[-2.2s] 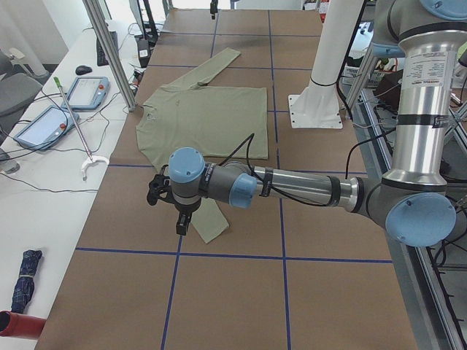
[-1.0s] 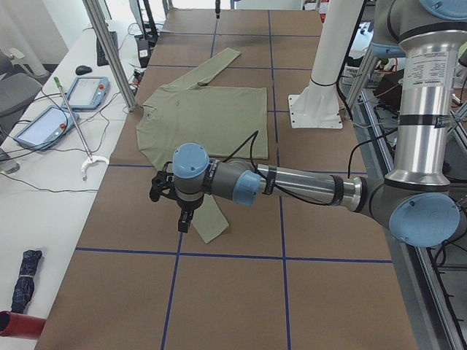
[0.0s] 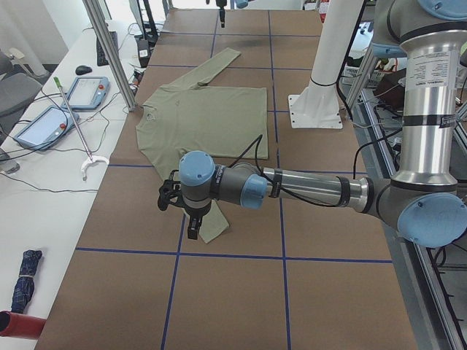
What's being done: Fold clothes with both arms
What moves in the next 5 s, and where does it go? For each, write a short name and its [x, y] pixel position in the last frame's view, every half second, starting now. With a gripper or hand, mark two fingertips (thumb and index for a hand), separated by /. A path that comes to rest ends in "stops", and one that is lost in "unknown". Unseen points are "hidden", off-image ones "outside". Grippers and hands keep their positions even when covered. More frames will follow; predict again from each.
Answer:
robot's left gripper: [192, 228]/[199, 204] [189, 226]/[198, 202] [189, 226]/[197, 202] [189, 226]/[198, 201] [189, 226]/[198, 202] [189, 226]/[198, 202] [188, 224]/[197, 200] [187, 222]/[196, 198] [186, 220]/[196, 196] [185, 218]/[195, 195] [182, 215]/[194, 192]
robot's right gripper: [226, 36]/[226, 32] [224, 46]/[228, 42] [226, 48]/[231, 44] [228, 50]/[231, 47] [228, 51]/[231, 48] [229, 50]/[229, 50] [223, 50]/[223, 50] [202, 62]/[202, 61] [185, 80]/[185, 80] [181, 98]/[181, 98] [184, 105]/[184, 105]

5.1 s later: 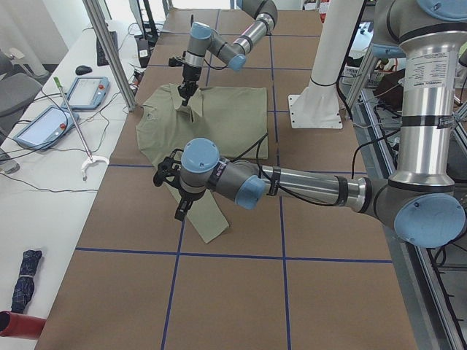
robot's left gripper: [182, 215]/[193, 192] [180, 213]/[193, 191] [185, 211]/[195, 189] [186, 222]/[191, 200] [195, 239]/[199, 217] [203, 241]/[207, 222] [207, 242]/[211, 224] [209, 243]/[212, 227] [210, 242]/[213, 229] [209, 228]/[209, 227] [202, 185]/[202, 184]
robot's right gripper: [185, 106]/[185, 106] [180, 114]/[185, 112] [174, 109]/[184, 106] [175, 82]/[185, 82] [185, 65]/[195, 67] [189, 62]/[199, 64] [193, 58]/[203, 59] [194, 57]/[203, 59] [194, 56]/[203, 58] [193, 56]/[203, 58] [193, 47]/[203, 50]

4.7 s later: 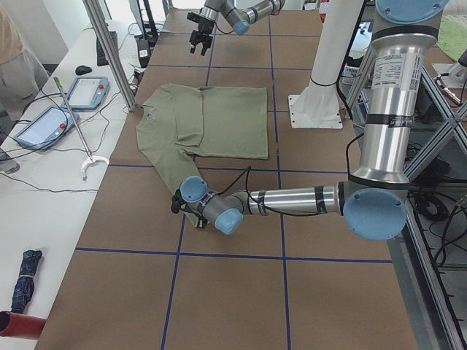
olive green long-sleeve shirt: [199, 131] [199, 127] [199, 124] [201, 120] stops
human hand on the left: outside outside outside outside outside [4, 67]/[3, 71] [10, 76]/[9, 80] [17, 87]/[16, 92] [13, 85]/[14, 90] [8, 81]/[9, 84] [20, 54]/[22, 57]
human hand on the right: outside outside outside [51, 43]/[53, 47] [40, 42]/[42, 45] [25, 40]/[27, 43] [17, 57]/[20, 60] [10, 79]/[15, 82] [5, 77]/[9, 80] [2, 71]/[3, 74] [29, 58]/[32, 59]
robot's left gripper: [208, 218]/[208, 218] [197, 163]/[197, 162] [197, 100]/[197, 100] [195, 68]/[195, 67] [197, 66]/[197, 66] [197, 72]/[197, 68] [205, 78]/[204, 65] [210, 94]/[210, 80] [214, 100]/[215, 86] stops
robot's right gripper: [193, 54]/[202, 56] [196, 44]/[205, 46] [205, 36]/[213, 36] [208, 30]/[215, 29] [209, 30]/[215, 29] [209, 30]/[216, 30] [209, 32]/[216, 32] [223, 53]/[230, 52] [252, 78]/[259, 74] [264, 88]/[271, 84] [261, 89]/[268, 85]

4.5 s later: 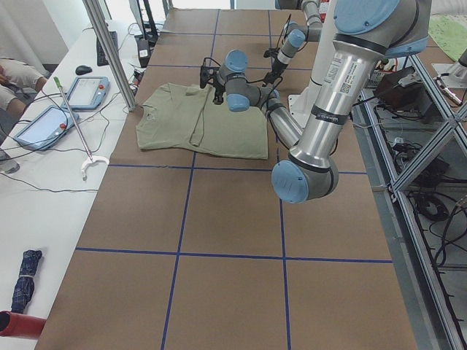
human hand on the left: [7, 80]/[9, 84] [21, 52]/[23, 55] [34, 25]/[37, 26] [43, 21]/[46, 22] [48, 39]/[51, 41] [38, 38]/[41, 39] [18, 24]/[20, 24] [13, 21]/[15, 21] [31, 35]/[35, 36] [40, 42]/[45, 44] [43, 46]/[47, 47]
human hand on the right: [1, 71]/[3, 74] [31, 57]/[34, 58] [61, 44]/[65, 43] [66, 38]/[71, 37] [49, 39]/[54, 40] [43, 41]/[48, 43] stops
robot's left gripper: [214, 102]/[215, 88] [214, 102]/[214, 88] [214, 103]/[214, 89] [214, 103]/[214, 90] [214, 104]/[214, 90] [214, 103]/[214, 89] [214, 103]/[214, 89] [214, 103]/[215, 89] [214, 103]/[215, 89] [214, 103]/[215, 89] [222, 114]/[220, 100]

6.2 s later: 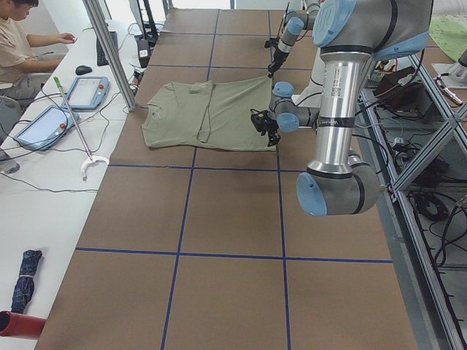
olive green long-sleeve shirt: [210, 116] [210, 116] [210, 116] [210, 116] [216, 113] [219, 112] [216, 112] [211, 112] [203, 112] [201, 112] [198, 112]
human hand on the left: [59, 62]/[64, 61] [59, 62]/[63, 61] [59, 62]/[63, 62] [61, 58]/[66, 57] [58, 63]/[62, 63] [55, 67]/[59, 66] [55, 67]/[59, 66] [59, 59]/[64, 59] [65, 45]/[71, 45] [64, 44]/[69, 44] [63, 42]/[68, 42]
robot's left gripper: [270, 147]/[264, 137] [274, 149]/[268, 140] [276, 150]/[270, 143] [273, 148]/[273, 148] [276, 139]/[276, 139] [292, 126]/[291, 125] [287, 113]/[286, 113] [240, 110]/[240, 110] [206, 120]/[206, 119] [190, 132]/[190, 132] [186, 140]/[186, 139]
robot's right gripper: [270, 78]/[270, 77] [270, 78]/[270, 78] [270, 78]/[270, 78] [270, 78]/[270, 78] [271, 78]/[272, 78] [280, 74]/[280, 74] [276, 67]/[276, 67] [248, 67]/[248, 67] [216, 66]/[216, 65] [193, 73]/[193, 72] [185, 77]/[185, 76]

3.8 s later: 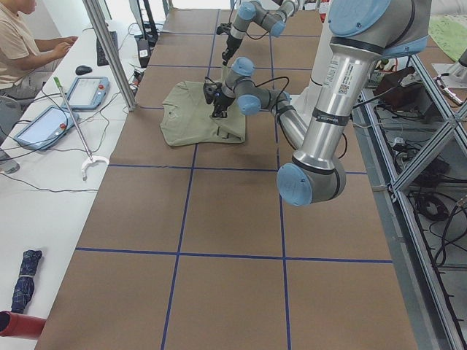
human hand on the left: [66, 46]/[71, 46] [65, 44]/[70, 44] [64, 42]/[68, 42] [64, 42]/[68, 41] [66, 47]/[71, 45] [59, 62]/[63, 61] [58, 64]/[62, 64] [58, 64]/[62, 64] [53, 62]/[57, 63] [45, 61]/[49, 62] [36, 59]/[41, 60]
human hand on the right: [71, 42]/[77, 39] [68, 40]/[73, 38] [64, 38]/[69, 38] [63, 37]/[69, 38] [71, 39]/[76, 38] [76, 37]/[80, 35] [76, 38]/[80, 36] [75, 39]/[79, 37] [66, 43]/[71, 42] [52, 48]/[57, 48] [38, 53]/[43, 54]
robot's left gripper: [214, 117]/[214, 116] [192, 128]/[192, 128] [187, 138]/[187, 137] [184, 144]/[184, 143] [181, 142]/[181, 141] [178, 147]/[178, 144] [175, 150]/[175, 142] [173, 147]/[173, 139] [172, 144]/[172, 136] stops
robot's right gripper: [226, 65]/[226, 65] [199, 70]/[199, 69] [186, 76]/[187, 76] [183, 76]/[184, 76] [182, 78]/[182, 77] [182, 78]/[182, 78] [179, 78]/[182, 76] [191, 74]/[196, 72] [216, 78]/[223, 75] [220, 81]/[226, 78] [224, 82]/[225, 81]

